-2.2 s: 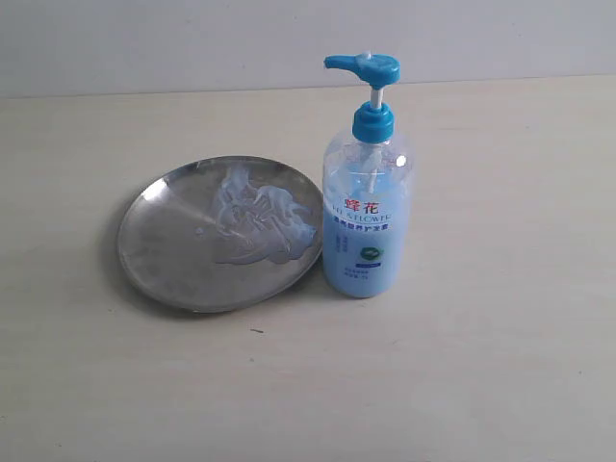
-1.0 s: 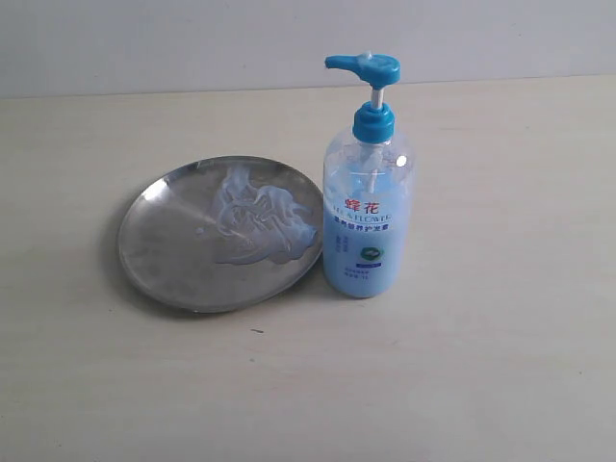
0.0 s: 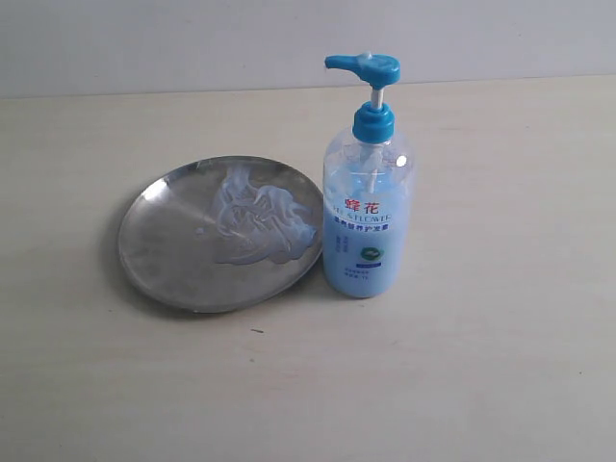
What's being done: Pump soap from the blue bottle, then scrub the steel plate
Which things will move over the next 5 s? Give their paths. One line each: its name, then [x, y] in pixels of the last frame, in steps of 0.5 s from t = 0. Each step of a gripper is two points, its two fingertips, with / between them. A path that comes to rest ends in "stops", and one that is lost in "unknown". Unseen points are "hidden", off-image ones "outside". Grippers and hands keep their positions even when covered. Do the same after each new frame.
right gripper: outside outside outside outside [554, 179]/[555, 173] [504, 211]/[505, 204] [481, 234]/[483, 226] [494, 241]/[501, 232] [453, 255]/[504, 224] [386, 251]/[465, 206] [350, 234]/[429, 194]

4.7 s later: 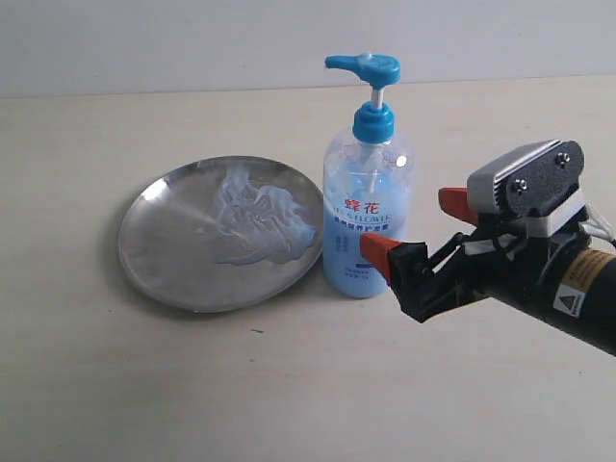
blue soap pump bottle: [367, 198] [364, 196] [361, 193] [359, 188] [358, 182] [357, 175] [346, 136] [336, 115] [321, 117] [314, 118] [308, 119]
right gripper: [362, 243]/[440, 197] [342, 229]/[421, 192] [323, 215]/[402, 187] [315, 206]/[394, 180] [315, 199]/[393, 172] [316, 191]/[391, 164] [309, 155]/[382, 125] [302, 139]/[371, 104] [291, 145]/[354, 106] [285, 148]/[346, 105] [281, 150]/[340, 104]

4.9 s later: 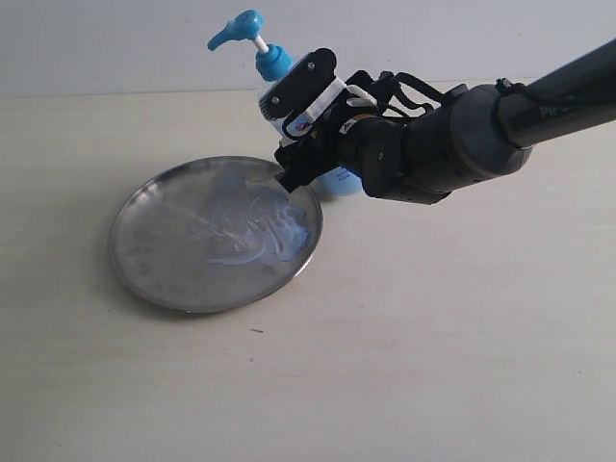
left gripper: outside outside outside outside outside outside outside [79, 42]/[79, 37] [179, 13]/[179, 9] [222, 4]/[222, 1] [244, 4]/[244, 2]
right gripper: [282, 149]/[342, 104] [279, 154]/[333, 102] [280, 151]/[341, 107] [281, 147]/[348, 113] [282, 149]/[350, 114] [284, 150]/[351, 115] [282, 152]/[349, 115] stops

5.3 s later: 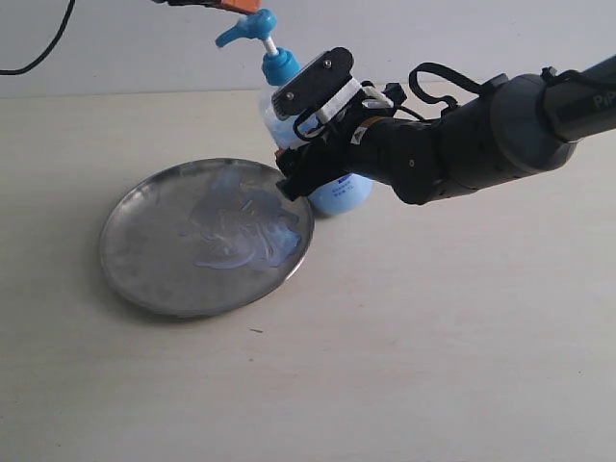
left gripper: [258, 7]/[258, 3] [263, 12]/[263, 7] [264, 11]/[264, 6] [265, 11]/[265, 6] [265, 11]/[265, 6] [268, 12]/[268, 7] [268, 13]/[268, 8] [270, 16]/[270, 10] [273, 19]/[273, 13] [270, 20]/[270, 14] outside

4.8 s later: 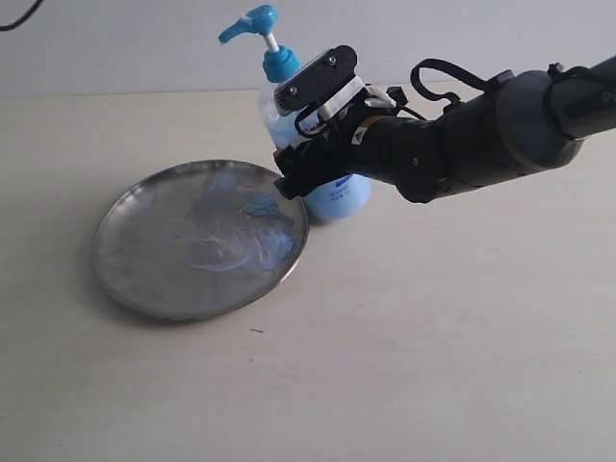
blue soap pump bottle: [308, 129] [318, 130] [323, 129] [332, 129] [336, 138] stops
round steel plate: [201, 240] [197, 242] [191, 243] [190, 243] stops
right gripper: [276, 154]/[345, 117] [282, 150]/[354, 122] [285, 143]/[361, 126] [294, 140]/[369, 128] [295, 152]/[372, 137] [294, 155]/[372, 136] [293, 158]/[373, 135] [290, 159]/[378, 133] [295, 157]/[384, 131] [318, 169]/[403, 132] [374, 159]/[443, 103]

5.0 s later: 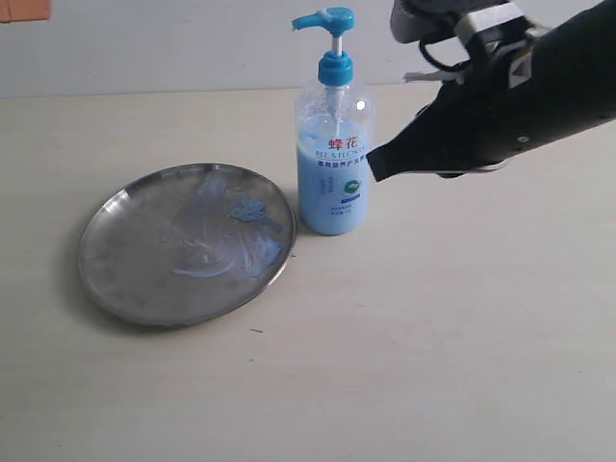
left gripper: [49, 9]/[49, 4] [105, 69]/[106, 62] [152, 118]/[154, 111] [190, 154]/[194, 149] [228, 190]/[233, 187] [248, 212]/[254, 209] [244, 213]/[249, 210] [243, 211]/[249, 208] [248, 211]/[254, 208] [240, 227]/[246, 223] [236, 231]/[242, 227]

